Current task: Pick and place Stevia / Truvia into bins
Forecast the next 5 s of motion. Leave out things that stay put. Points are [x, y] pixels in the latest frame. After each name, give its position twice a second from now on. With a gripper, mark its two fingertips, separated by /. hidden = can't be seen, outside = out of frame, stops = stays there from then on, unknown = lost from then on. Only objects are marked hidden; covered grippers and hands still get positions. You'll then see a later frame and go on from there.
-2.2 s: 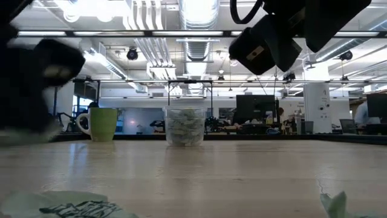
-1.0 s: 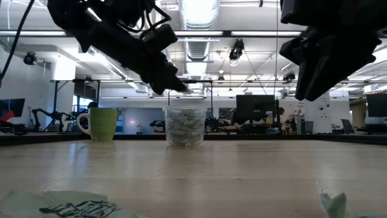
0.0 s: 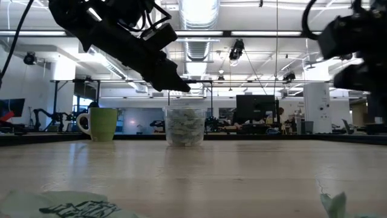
pale green sweetener packet: hidden hidden hidden hidden hidden hidden [250, 66] [225, 65] [198, 69] [187, 88] [185, 105]
robot's left gripper: [181, 83]/[186, 88] [181, 83]/[186, 87] [181, 82]/[186, 87] [181, 82]/[187, 87] [181, 82]/[187, 86] [182, 80]/[187, 84] [168, 47]/[171, 47] [135, 37]/[130, 30] [133, 69]/[124, 66] [130, 70]/[119, 66] [129, 72]/[117, 68]
robot's right gripper: outside outside outside outside outside outside [283, 64]/[281, 64] [218, 69]/[218, 69] [199, 65]/[199, 65] [186, 93]/[186, 93] [186, 109]/[186, 109]

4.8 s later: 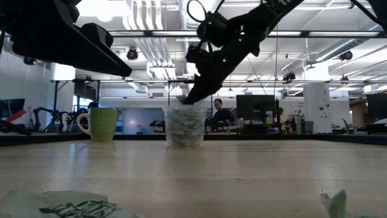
pale green sweetener packet: [184, 101] [185, 111] stops
pale green sweetener packet: [68, 208] [68, 208] [68, 208] [68, 208] [68, 208] [68, 208] [89, 195] [121, 159] [152, 113] [183, 67] [185, 89]
robot's left gripper: [129, 71]/[118, 67] [129, 73]/[117, 69] [128, 73]/[116, 70] [101, 68]/[55, 46] [108, 105]/[25, 89] [138, 147]/[46, 155] [140, 199]/outside [122, 201]/[101, 208] [162, 117]/[161, 117] [181, 71]/[181, 71] [185, 90]/[185, 90]
robot's right gripper: [186, 103]/[186, 103] [190, 110]/[190, 110] [188, 95]/[189, 96] [225, 66]/[217, 75] [302, 6]/[279, 24] outside outside/[322, 3] outside/[325, 6] [354, 32]/[330, 47] [353, 44]/[330, 55] [356, 53]/[333, 63]

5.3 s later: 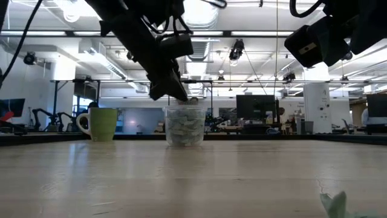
pale green sweetener packet: [187, 102] [189, 110] [189, 110] [189, 110] [189, 110] [189, 111] [190, 113] stops
robot's left gripper: [183, 93]/[183, 96] [178, 82]/[180, 87] [180, 92]/[183, 97] [184, 106]/[184, 108] [180, 101]/[180, 102] [184, 99]/[184, 100] [182, 116]/[182, 117] [185, 116]/[185, 116] [181, 107]/[182, 107] [170, 70]/[168, 66] [156, 6]/outside
robot's right gripper: [351, 54]/[329, 64] [348, 54]/[329, 63] [341, 49]/[327, 56] [341, 49]/[327, 56] [342, 54]/[330, 60] [341, 54]/[330, 59] [339, 52]/[329, 57] [338, 51]/[328, 56] [339, 51]/[328, 57] [360, 66]/[348, 73] outside

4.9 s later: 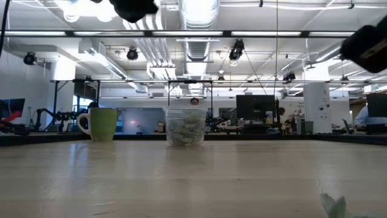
pale green sweetener packet: hidden hidden hidden hidden hidden hidden hidden hidden [299, 87] [252, 91] [204, 95]
robot's left gripper: [157, 16]/[145, 4] [154, 5]/outside [160, 4]/outside [165, 4]/outside [165, 4]/outside [165, 5]/outside [165, 5]/outside [161, 33]/[152, 30] [144, 68]/[138, 71] [130, 71]/[125, 74] [130, 69]/[125, 72]
robot's right gripper: outside outside outside outside outside outside outside outside [277, 84]/[277, 84] [207, 73]/[207, 73] [192, 88]/[192, 88]

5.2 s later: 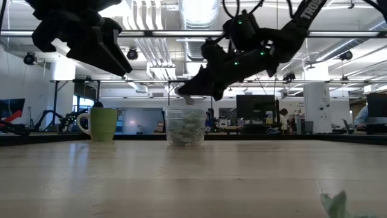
pale green sweetener packet: [184, 96] [185, 104] [186, 112] [186, 115] [186, 115] [186, 115] [186, 115] [186, 115] hidden hidden hidden
pale green sweetener packet: [345, 211] [345, 211] [345, 211] [345, 211] [345, 211] [345, 211] [345, 211] [349, 211] [360, 210] [370, 210] [359, 198]
robot's left gripper: [130, 69]/[125, 72] [129, 71]/[124, 75] [127, 75]/[122, 79] [136, 65]/[132, 68] [150, 47]/[145, 46] [186, 34]/[176, 28] [280, 32]/[261, 9] [347, 114]/[332, 109] [347, 179]/[329, 196] [328, 198]/[325, 201] [314, 179]/[314, 179]
robot's right gripper: [181, 92]/[181, 92] [180, 103]/[180, 103] [177, 100]/[179, 101] [193, 69]/[192, 73] [276, 49]/[265, 57] outside/[371, 81] outside outside outside outside outside

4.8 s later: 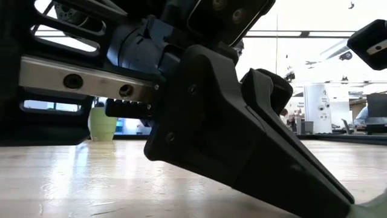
pale green sweetener packet: [375, 211] [336, 180] [339, 183] [343, 187] [304, 152] [255, 108] [206, 63] [190, 88] [186, 108] [185, 113] [185, 113]
robot's left gripper: [323, 199]/[323, 199] [257, 171]/[257, 171] [288, 128]/[286, 129] [335, 143]/[335, 155] [309, 173]/[306, 183] [286, 164]/[286, 164] [203, 64]/[203, 64] [179, 94]/[179, 95] [178, 82]/[180, 87] [143, 64]/[139, 62] [137, 67]/[133, 63]

